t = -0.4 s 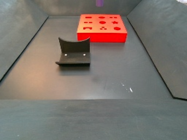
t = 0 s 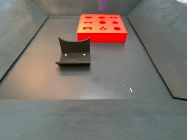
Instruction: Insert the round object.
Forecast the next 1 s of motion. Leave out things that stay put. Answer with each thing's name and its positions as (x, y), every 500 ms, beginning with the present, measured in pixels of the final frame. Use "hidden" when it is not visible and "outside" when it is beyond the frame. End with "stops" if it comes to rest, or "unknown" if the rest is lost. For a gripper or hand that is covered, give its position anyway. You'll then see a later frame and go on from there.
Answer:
purple round peg: (102, 5) (103, 10) (104, 11)

